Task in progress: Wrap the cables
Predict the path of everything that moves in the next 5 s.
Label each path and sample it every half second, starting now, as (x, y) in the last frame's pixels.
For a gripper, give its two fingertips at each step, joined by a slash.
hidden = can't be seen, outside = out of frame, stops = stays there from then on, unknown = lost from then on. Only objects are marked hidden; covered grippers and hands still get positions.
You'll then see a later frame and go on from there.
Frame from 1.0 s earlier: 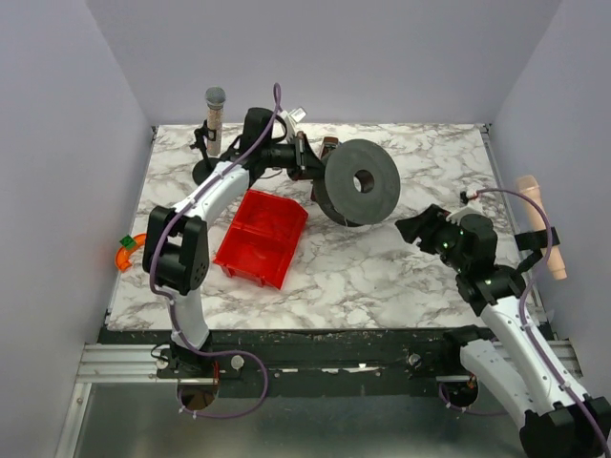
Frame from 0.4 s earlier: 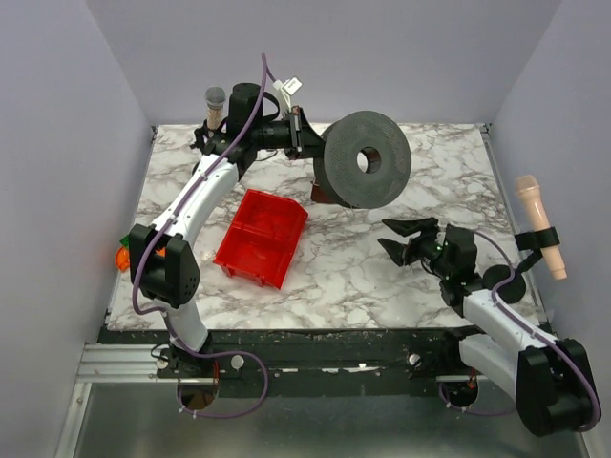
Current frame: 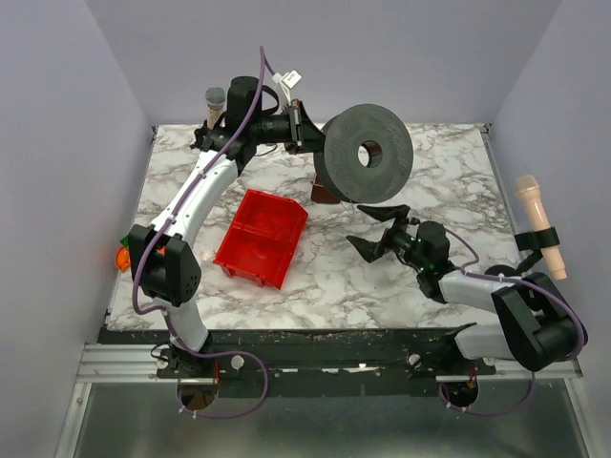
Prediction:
dark grey cable spool: (364, 155) (364, 154) (365, 153) (364, 160) (362, 167) (359, 176) (356, 197) (355, 242) (361, 264) (355, 258) (356, 256)
robot's left gripper: (335, 144)/(335, 144) (335, 144)/(335, 144) (337, 143)/(337, 143) (336, 145)/(336, 145) (334, 157)/(334, 157) (332, 167)/(332, 167) (332, 185)/(332, 185) (336, 220)/(336, 220) (351, 244)/(351, 244) (343, 230)/(350, 235) (340, 225)/(350, 232)
robot's right gripper: (359, 206)/(349, 235) (355, 199)/(345, 220) (346, 204)/(343, 210) (351, 215)/(351, 215) (374, 213)/(374, 213) (396, 198)/(396, 198) (394, 200)/(394, 200) (389, 213)/(389, 213) (381, 231)/(381, 231) (374, 234)/(374, 234) (371, 230)/(371, 230)

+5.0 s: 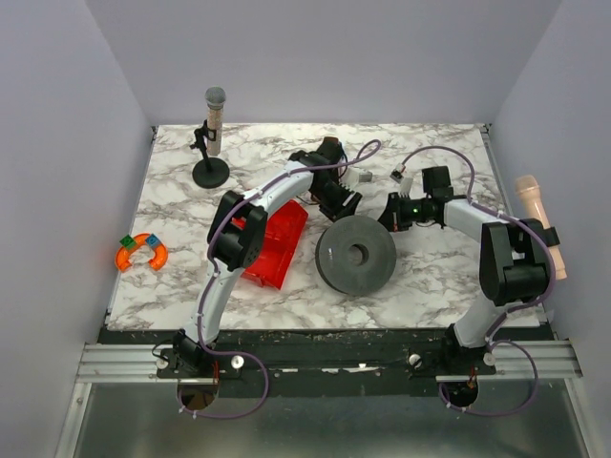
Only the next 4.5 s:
dark grey cable spool: (356, 256) (347, 259) (336, 263) stops
robot's left gripper: (340, 225)/(350, 232) (343, 197)/(355, 207) (341, 186)/(351, 195) (315, 214)/(325, 228) (311, 216)/(322, 229) (312, 213)/(323, 226) (308, 187)/(324, 203) (200, 166)/(233, 172) (166, 232)/(201, 226) (163, 224)/(196, 214)
robot's right gripper: (371, 230)/(371, 230) (370, 235)/(370, 235) (368, 237)/(368, 237) (358, 232)/(359, 232) (351, 237)/(357, 237) (351, 223)/(368, 221) (368, 180)/(394, 176) (416, 206)/(450, 206) (425, 221)/(458, 225) (428, 213)/(462, 218)

